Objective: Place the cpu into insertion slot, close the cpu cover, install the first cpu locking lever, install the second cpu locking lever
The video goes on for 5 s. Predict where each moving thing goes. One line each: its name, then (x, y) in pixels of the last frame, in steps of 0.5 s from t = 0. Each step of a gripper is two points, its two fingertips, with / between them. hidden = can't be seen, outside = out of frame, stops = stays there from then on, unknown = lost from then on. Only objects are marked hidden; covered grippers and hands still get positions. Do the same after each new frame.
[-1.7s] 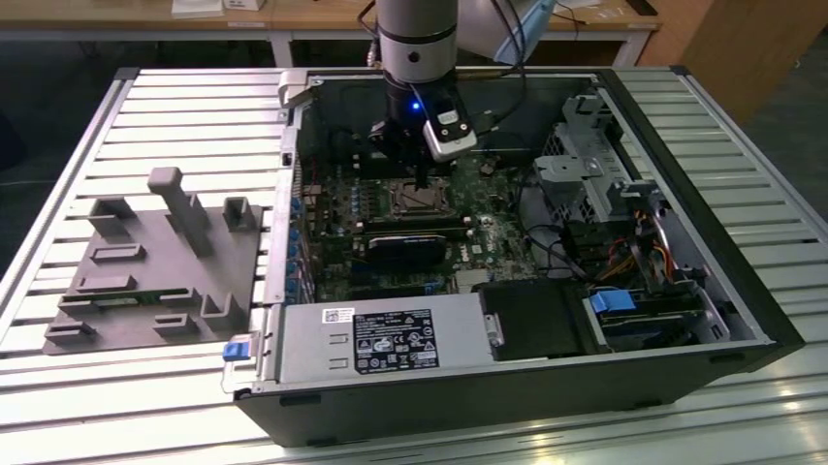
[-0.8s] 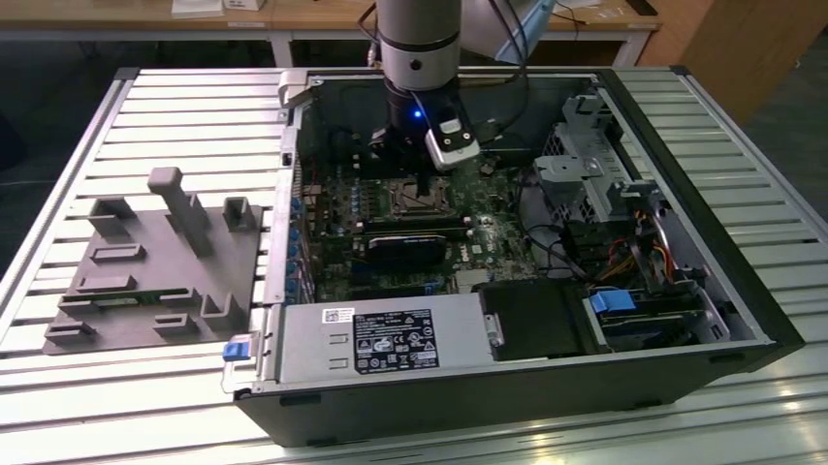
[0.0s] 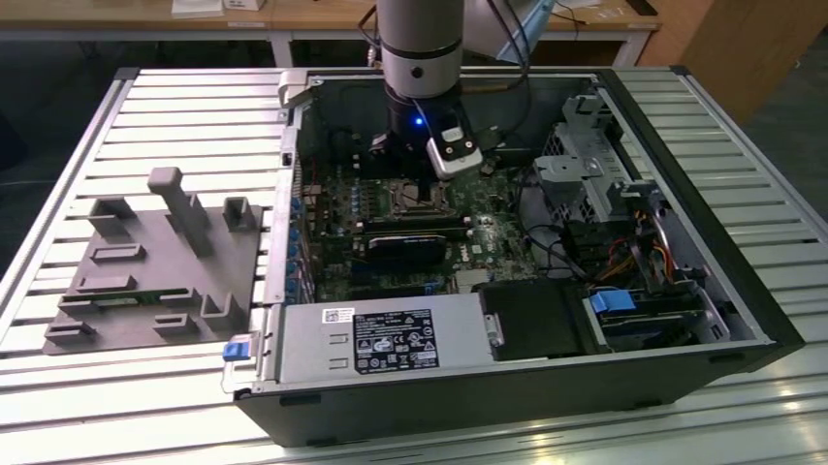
gripper: (426, 202)/(426, 202) (424, 204)/(424, 204) (418, 206)/(418, 206) (418, 206)/(418, 206) (418, 208)/(418, 208) (417, 207)/(416, 207) (415, 207)/(415, 207) (414, 210)/(414, 210) (412, 215)/(412, 215) stops

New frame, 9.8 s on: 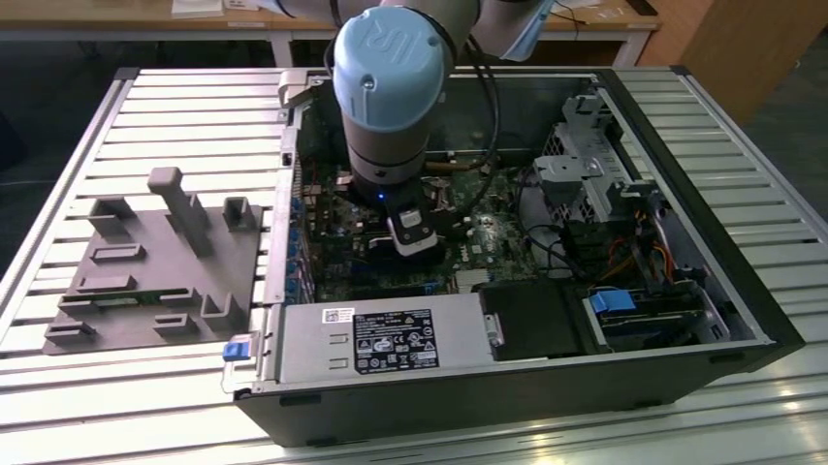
gripper: (389, 220)/(388, 220) (389, 221)/(388, 221) (389, 221)/(389, 221) (389, 217)/(389, 217) (389, 213)/(389, 213) (391, 212)/(391, 212) (400, 211)/(400, 211) (410, 211)/(410, 211) (417, 211)/(417, 211) stops

